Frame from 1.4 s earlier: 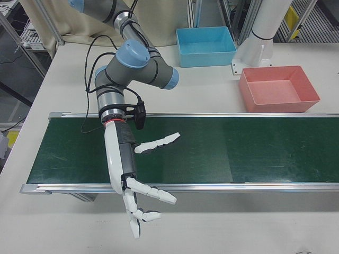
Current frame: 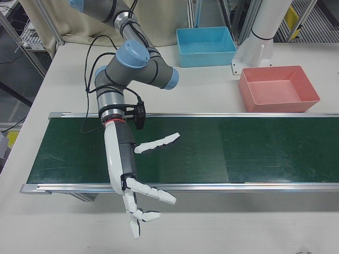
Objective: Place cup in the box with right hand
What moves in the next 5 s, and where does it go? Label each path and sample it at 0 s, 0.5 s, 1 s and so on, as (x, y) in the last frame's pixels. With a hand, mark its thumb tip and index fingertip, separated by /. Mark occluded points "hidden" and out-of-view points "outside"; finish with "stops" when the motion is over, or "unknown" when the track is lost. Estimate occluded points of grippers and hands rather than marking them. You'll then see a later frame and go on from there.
five-fingered robot hand: (180, 135)/(176, 201) (180, 135)/(176, 201) (180, 135)/(176, 201) (180, 134)/(176, 201) (180, 134)/(176, 201) (180, 133)/(177, 200) (181, 128)/(178, 196) (182, 123)/(179, 191) (181, 120)/(179, 188) (179, 119)/(175, 187) (176, 119)/(172, 186)

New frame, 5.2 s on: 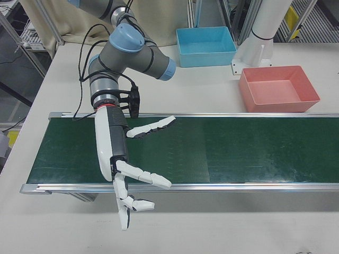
five-fingered robot hand: (175, 119)/(171, 186) (175, 119)/(170, 186) (174, 119)/(169, 186) (174, 119)/(168, 186) (173, 119)/(168, 187) (171, 121)/(165, 186) (171, 122)/(165, 187) (168, 121)/(160, 187) (158, 119)/(146, 186) (149, 117)/(132, 185) (139, 111)/(118, 176)

